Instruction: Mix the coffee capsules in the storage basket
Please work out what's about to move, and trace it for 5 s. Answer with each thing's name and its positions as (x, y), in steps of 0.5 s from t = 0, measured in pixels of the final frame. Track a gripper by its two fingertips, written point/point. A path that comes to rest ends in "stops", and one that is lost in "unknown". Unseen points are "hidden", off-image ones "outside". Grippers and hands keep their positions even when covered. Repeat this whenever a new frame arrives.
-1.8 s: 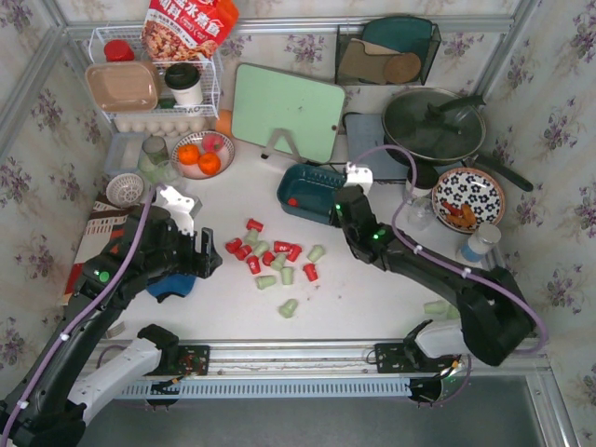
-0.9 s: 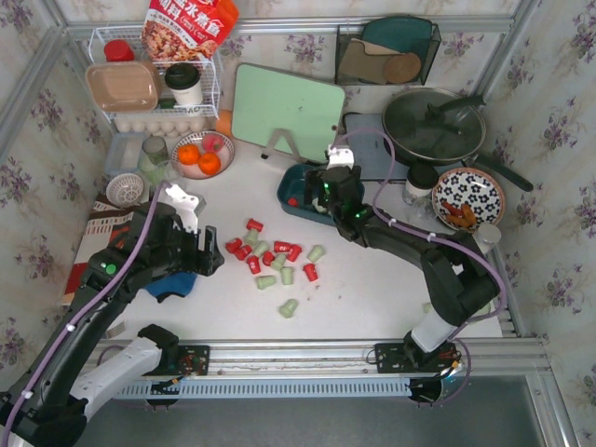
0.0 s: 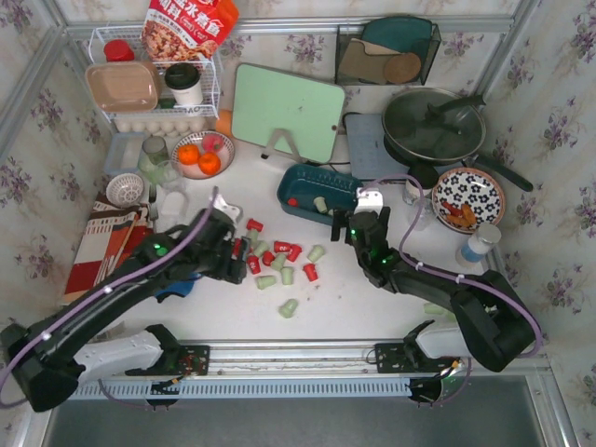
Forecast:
pale green coffee capsule: (266, 281) (266, 281) (266, 281) hidden hidden hidden hidden hidden (311, 190) stops
robot's left gripper: (219, 265)/(245, 274) (247, 271)/(276, 276) (256, 278)/(281, 280) (258, 280)/(280, 280) (261, 281)/(275, 281) (269, 262)/(284, 262) (288, 199)/(302, 200) (290, 190)/(312, 191) (268, 189)/(295, 190) (207, 225)/(237, 227) (176, 250)/(211, 256)
robot's right gripper: (338, 221)/(370, 219) (339, 221)/(370, 220) (340, 221)/(372, 221) (339, 222)/(371, 221) (338, 223)/(369, 222) (338, 223)/(369, 222) (342, 221)/(374, 221) (344, 221)/(376, 222) (339, 224)/(369, 223) (324, 230)/(348, 224) (310, 260)/(328, 254)

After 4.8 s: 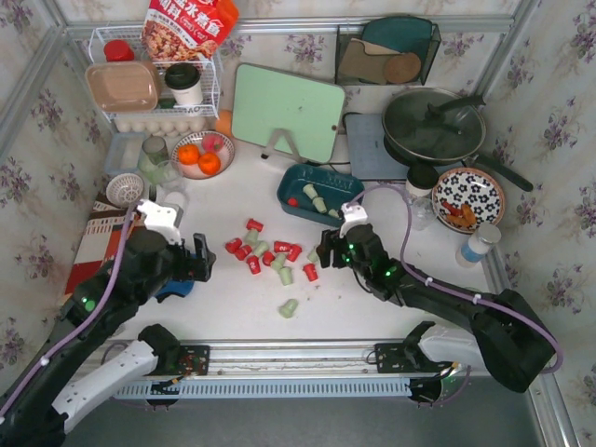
red coffee capsule: (310, 272) hidden hidden hidden hidden hidden (329, 212) stops
robot's left gripper: (180, 251)/(215, 256) (168, 254)/(203, 261) (164, 256)/(198, 262) (167, 255)/(200, 260) (169, 255)/(203, 260) (174, 253)/(207, 258) (167, 256)/(202, 255) (177, 258)/(206, 256) (225, 280)/(248, 284) (276, 289)/(292, 300) (283, 298)/(297, 309)
robot's right gripper: (317, 249)/(338, 243) (303, 271)/(319, 265) (307, 272)/(316, 269) (303, 244)/(312, 242) (323, 200)/(332, 200) (319, 202)/(339, 201) (335, 217)/(354, 213) (343, 222)/(364, 218) (347, 220)/(368, 217) stops

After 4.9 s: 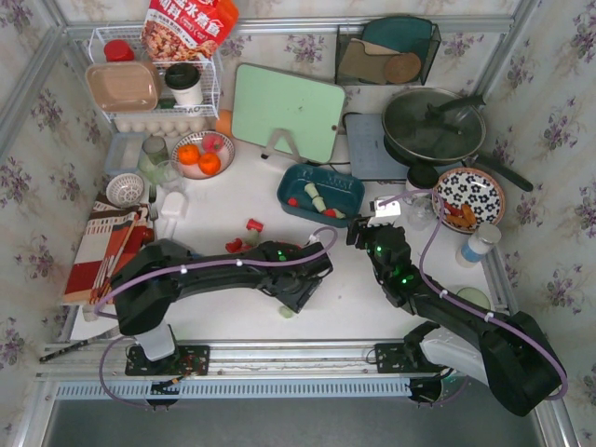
pale green coffee capsule: (288, 308) (288, 305) (291, 293) hidden (298, 191) stops
robot's left gripper: (282, 297)/(296, 308) (285, 305)/(294, 311) (290, 277)/(297, 281) (293, 201)/(300, 203) (299, 178)/(306, 179) (289, 179)/(307, 180) (241, 207)/(262, 209) (194, 249)/(218, 257) (187, 253)/(211, 261) stops
robot's right gripper: (349, 219)/(370, 216) (349, 219)/(370, 216) (349, 219)/(370, 216) (346, 221)/(367, 218) (338, 221)/(357, 217) (331, 224)/(350, 219) (316, 232)/(333, 225) (306, 250)/(321, 237) (310, 265)/(324, 249) (302, 260)/(319, 248) (308, 254)/(324, 252)

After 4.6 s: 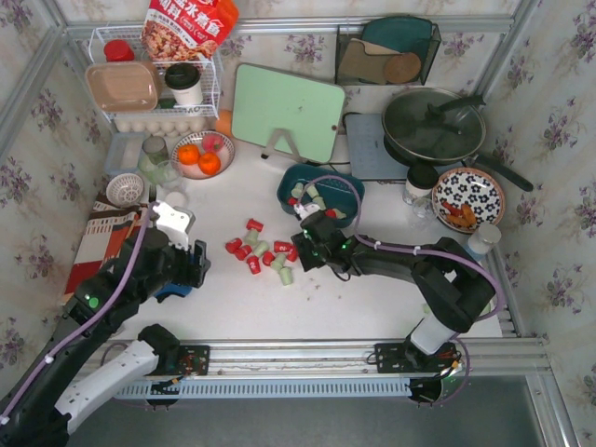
robot's right gripper: (303, 260)/(320, 251) (305, 250)/(322, 249) (309, 245)/(322, 245) (310, 245)/(319, 245) (322, 209)/(331, 210) (332, 204)/(343, 204) (319, 210)/(336, 207) (287, 257)/(302, 250) (279, 280)/(294, 271) (287, 279)/(294, 275) (304, 245)/(312, 242)

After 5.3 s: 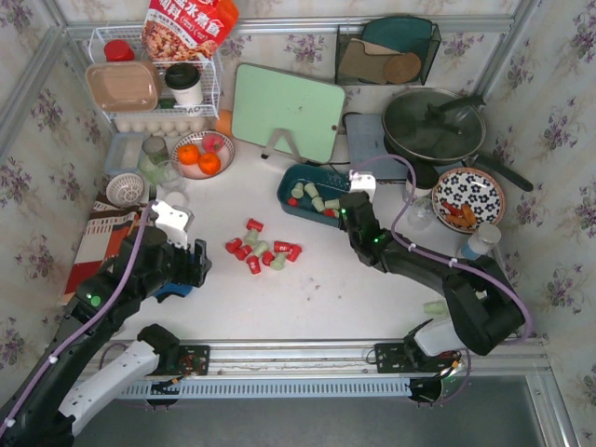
red coffee capsule: (253, 264) (253, 264) (253, 264) (253, 264) hidden hidden hidden hidden hidden (303, 200) (303, 200)
robot's left gripper: (185, 255)/(211, 264) (186, 255)/(212, 263) (184, 254)/(212, 261) (200, 261)/(226, 262) (240, 270)/(265, 271) (246, 272)/(264, 270) (250, 266)/(257, 265) (271, 231)/(278, 232) (306, 190)/(313, 192) (294, 193)/(312, 195) (265, 222)/(281, 226)
robot's right gripper: (345, 210)/(354, 210) (345, 204)/(358, 204) (344, 198)/(360, 197) (362, 216)/(377, 216) (358, 212)/(386, 213) stops

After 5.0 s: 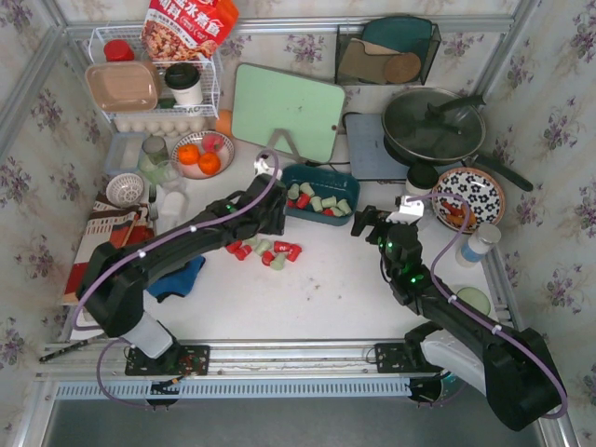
red coffee capsule: (267, 258) (267, 258) (267, 258) (267, 258) hidden hidden (308, 208) stops
robot's left gripper: (265, 222)/(282, 225) (253, 251)/(268, 253) (261, 256)/(275, 258) (265, 256)/(273, 258) (268, 237)/(276, 238) (294, 194)/(302, 196) (289, 189)/(307, 191) (256, 193)/(276, 195) (190, 237)/(217, 241) (167, 256)/(202, 265) (173, 256)/(207, 267)
robot's right gripper: (357, 212)/(388, 216) (356, 214)/(385, 218) (354, 214)/(384, 217) (354, 214)/(383, 217) (352, 215)/(382, 217) (351, 216)/(380, 218) (348, 216)/(377, 217) (346, 216)/(375, 217) (339, 222)/(367, 220) (321, 230)/(349, 226) (294, 250)/(316, 248)

